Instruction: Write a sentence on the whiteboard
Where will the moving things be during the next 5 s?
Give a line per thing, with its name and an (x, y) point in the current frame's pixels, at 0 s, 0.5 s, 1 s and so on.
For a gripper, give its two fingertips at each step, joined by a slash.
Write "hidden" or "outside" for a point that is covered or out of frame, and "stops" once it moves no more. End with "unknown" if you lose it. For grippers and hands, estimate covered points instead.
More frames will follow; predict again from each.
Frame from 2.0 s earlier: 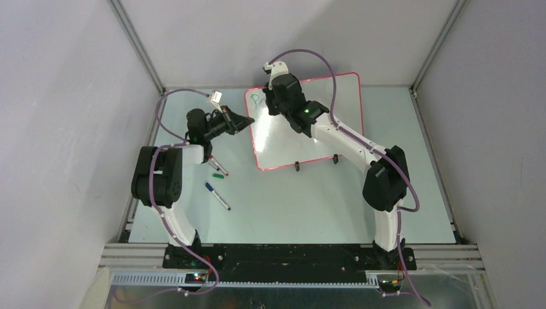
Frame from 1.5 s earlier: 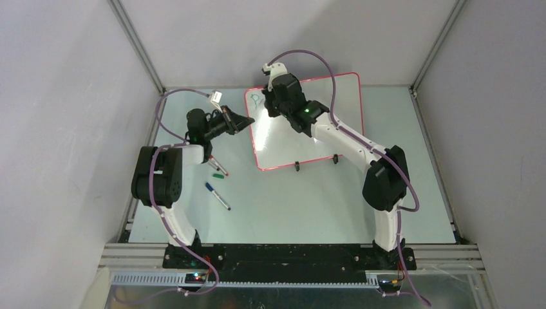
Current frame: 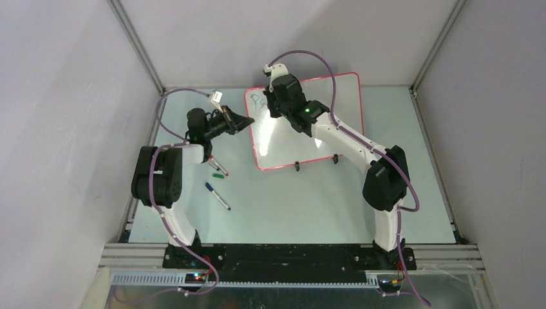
robot's right gripper: (271, 104)/(272, 104) (271, 104)/(272, 104) (272, 104)/(273, 103) (272, 103)/(273, 102) (273, 99)/(275, 98) (271, 100)/(272, 100) (269, 102)/(270, 102) (279, 98)/(281, 97) (282, 97)/(283, 97) (279, 103)/(280, 103) (280, 101)/(282, 101)

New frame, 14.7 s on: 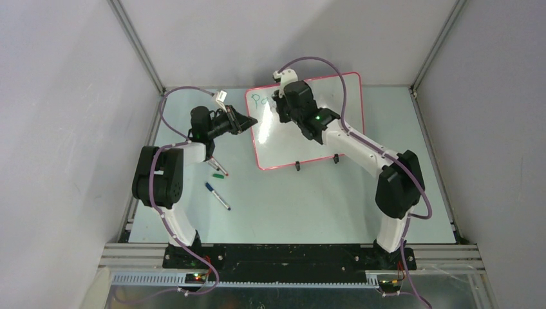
red-framed whiteboard: (307, 120) (307, 120) (307, 120) (307, 120) (307, 120) (307, 120) (307, 120) (307, 121) (308, 124) (310, 128) (313, 134)
white marker with green ink: (276, 100) (297, 100) (307, 107) (349, 97) (377, 107) (389, 113) (378, 115) (370, 117) (374, 118) (376, 121) (385, 122)
robot's left gripper: (255, 121)/(256, 121) (254, 120)/(258, 121) (255, 120)/(260, 121) (257, 120)/(262, 121) (256, 120)/(261, 120) (256, 118)/(261, 119) (256, 119)/(261, 119) (257, 120)/(259, 121) (257, 122)/(260, 122) (259, 125)/(261, 126) (262, 130)/(266, 131)
robot's right gripper: (279, 108)/(280, 107) (295, 99)/(296, 98) (308, 105)/(309, 105) (355, 96)/(356, 96) (397, 106)/(398, 107) (389, 110)/(390, 111) (373, 109)/(374, 110) (365, 115)/(366, 116) (370, 116)/(371, 117) (373, 120)/(374, 121) (382, 121)/(383, 122)

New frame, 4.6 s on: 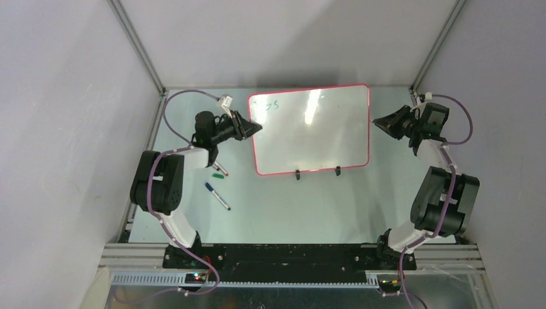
white marker with green ink: (377, 122) (387, 121) (379, 97) (347, 52) (340, 57) (337, 70) (338, 73) (322, 83) (296, 97) (289, 100) hidden
robot's left gripper: (259, 126)/(262, 127) (263, 130)/(267, 131) (256, 126)/(262, 127) (248, 120)/(252, 121) (241, 122)/(249, 124) (222, 125)/(238, 126) (196, 131)/(213, 124) (232, 126)/(245, 126) (250, 123)/(256, 125) (257, 124)/(258, 125) (259, 127)/(260, 127)
robot's right gripper: (374, 121)/(374, 122) (385, 121)/(386, 122) (388, 102)/(389, 102) (346, 41)/(347, 41) (342, 53)/(344, 53) (336, 71)/(337, 72) (341, 73)/(343, 73) (324, 79)/(326, 79) (289, 99)/(291, 98) stops

